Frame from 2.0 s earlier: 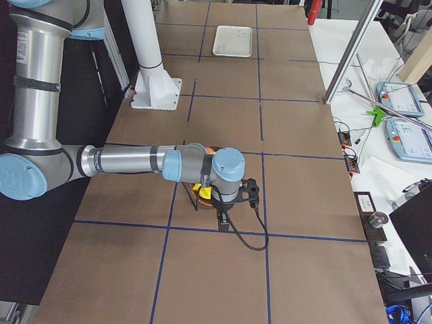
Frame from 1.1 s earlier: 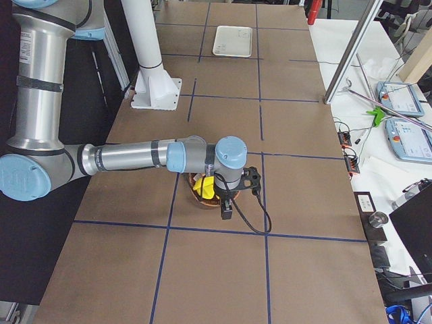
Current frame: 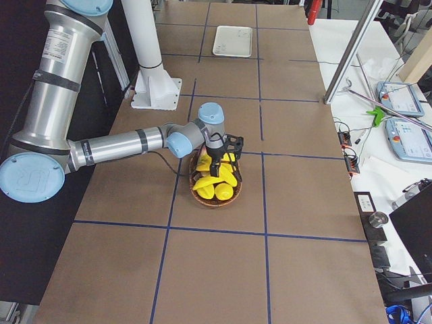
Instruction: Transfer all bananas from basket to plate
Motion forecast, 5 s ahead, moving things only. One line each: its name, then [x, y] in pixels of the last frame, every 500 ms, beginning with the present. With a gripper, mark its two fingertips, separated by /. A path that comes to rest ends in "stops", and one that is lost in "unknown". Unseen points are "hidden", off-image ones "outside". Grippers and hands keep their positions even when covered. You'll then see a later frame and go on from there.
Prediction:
yellow banana: [225, 175] [225, 175] [225, 169] [225, 152] [230, 132] [238, 110] [241, 92] [238, 80] [234, 69] [229, 61] [223, 55]
robot's left gripper: outside outside outside outside outside/[229, 1] outside/[240, 0] [242, 7]/[241, 10] [238, 23]/[239, 25] [230, 32]/[237, 33] [225, 37]/[233, 38] [221, 47]/[229, 49]
robot's right gripper: [221, 159]/[217, 176] [218, 164]/[215, 180] [217, 167]/[216, 175] [220, 154]/[219, 160] [230, 126]/[230, 133] [235, 106]/[236, 112] [235, 85]/[235, 91] [232, 67]/[232, 74] [225, 59]/[224, 66] [217, 53]/[216, 60] [211, 50]/[211, 56]

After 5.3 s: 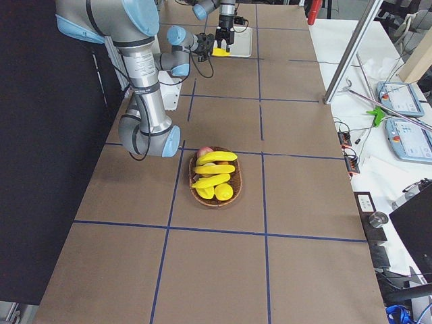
yellow banana: [219, 52] [219, 52] [219, 51] [223, 49] [230, 43] [232, 32] [235, 27] stops
robot's left gripper: [219, 51]/[227, 53] [218, 55]/[224, 57] [219, 57]/[222, 58] [223, 55]/[226, 56] [233, 48]/[236, 49] [237, 37]/[238, 39] [239, 27]/[241, 29] [241, 29]/[243, 31] [240, 30]/[241, 32] [241, 25]/[243, 28] [244, 14]/[244, 18]
robot's right gripper: [210, 48]/[210, 55] [210, 48]/[210, 55] [210, 45]/[210, 54] [211, 45]/[210, 62] [222, 61]/[221, 77] [226, 89]/[227, 104] [227, 117]/[232, 133] [226, 128]/[232, 144] stops

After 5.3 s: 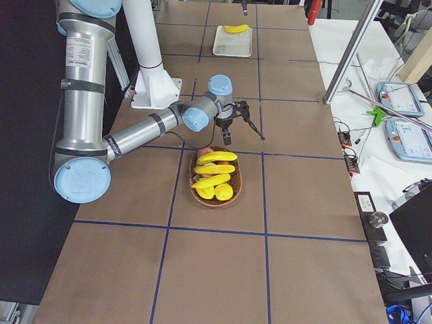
yellow banana: [217, 157] [217, 157] [217, 157] [217, 157] [217, 154] [219, 141] [225, 124] [231, 107] [238, 90] [234, 73] [230, 59]
robot's left gripper: [244, 13]/[245, 17] [244, 13]/[244, 17] [244, 13]/[244, 17] [244, 13]/[244, 17] [244, 13]/[244, 17] [244, 14]/[243, 16] [243, 21]/[241, 22] [243, 33]/[244, 32] [238, 49]/[242, 46] [233, 58]/[238, 54] [230, 62]/[236, 59]
robot's right gripper: [224, 127]/[228, 143] [212, 142]/[216, 156] [209, 149]/[212, 160] [209, 154]/[211, 161] [210, 153]/[212, 159] [214, 135]/[215, 141] [224, 109]/[225, 116] [228, 94]/[228, 101] [227, 80]/[227, 87] [221, 63]/[221, 70] [219, 57]/[219, 63]

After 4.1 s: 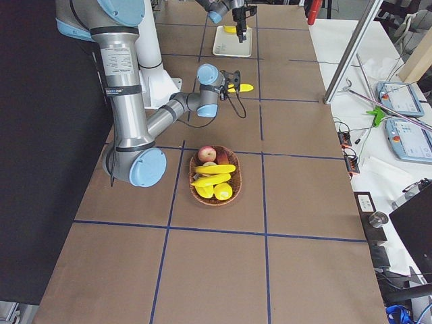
yellow banana: [238, 88] [233, 71] [230, 59] [229, 59] [228, 59] [227, 59] [226, 59] [226, 59] [226, 59] [227, 57] [228, 50]
robot's left gripper: [237, 51]/[241, 47] [232, 59]/[238, 55] [230, 62]/[236, 59] [230, 63]/[235, 59] [229, 63]/[235, 60] [230, 65]/[234, 62] [229, 64]/[233, 62] [229, 64]/[233, 62] [229, 65]/[231, 64] [229, 65]/[231, 64] [233, 57]/[235, 57]
robot's right gripper: [226, 78]/[226, 84] [220, 62]/[221, 69] [219, 56]/[219, 63] [218, 57]/[218, 64] [216, 56]/[216, 62] [215, 55]/[216, 62] [215, 55]/[215, 62] [215, 55]/[216, 62] [215, 55]/[216, 62] [216, 51]/[217, 63] [219, 53]/[218, 69]

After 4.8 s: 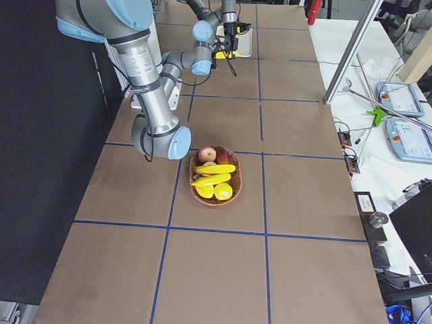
yellow banana: [227, 55] [229, 46] [230, 36] [232, 31] [234, 31] [235, 32] stops
robot's left gripper: [230, 62]/[232, 61] [235, 52]/[238, 51] [235, 42]/[238, 42] [234, 34]/[236, 36] [239, 31]/[241, 32] [243, 26]/[248, 28] [244, 18]/[250, 20] [242, 22]/[246, 24] stops
robot's right gripper: [215, 48]/[215, 65] [225, 61]/[224, 77] [228, 81]/[228, 96] [222, 99]/[224, 114] [220, 103]/[223, 118] [221, 103]/[224, 117] [220, 104]/[223, 118] [212, 114]/[216, 129] [205, 133]/[210, 150] [204, 161]/[211, 179] [204, 175]/[211, 193]

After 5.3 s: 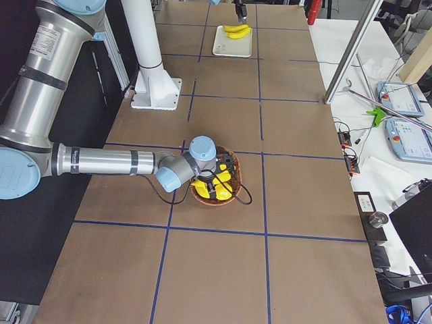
yellow banana: [212, 180] [213, 179] [213, 179] [217, 177] [222, 175] [227, 173] [241, 153] [250, 130] [249, 101] [243, 78] [236, 67]
robot's left gripper: [239, 23]/[243, 25] [239, 23]/[243, 25] [239, 23]/[243, 25] [239, 23]/[243, 25] [239, 23]/[243, 25] [239, 23]/[243, 25] [239, 25]/[242, 26] [239, 30]/[242, 31] [239, 37]/[244, 36] [238, 43]/[245, 41] [238, 48]/[247, 45]
robot's right gripper: [205, 175]/[211, 193] [204, 173]/[210, 192] [202, 175]/[207, 191] [203, 179]/[207, 187] [206, 176]/[209, 183] [215, 174]/[218, 182] [228, 157]/[231, 165] [239, 125]/[241, 132] [238, 97]/[240, 104] [231, 77]/[232, 84] [222, 65]/[223, 72]

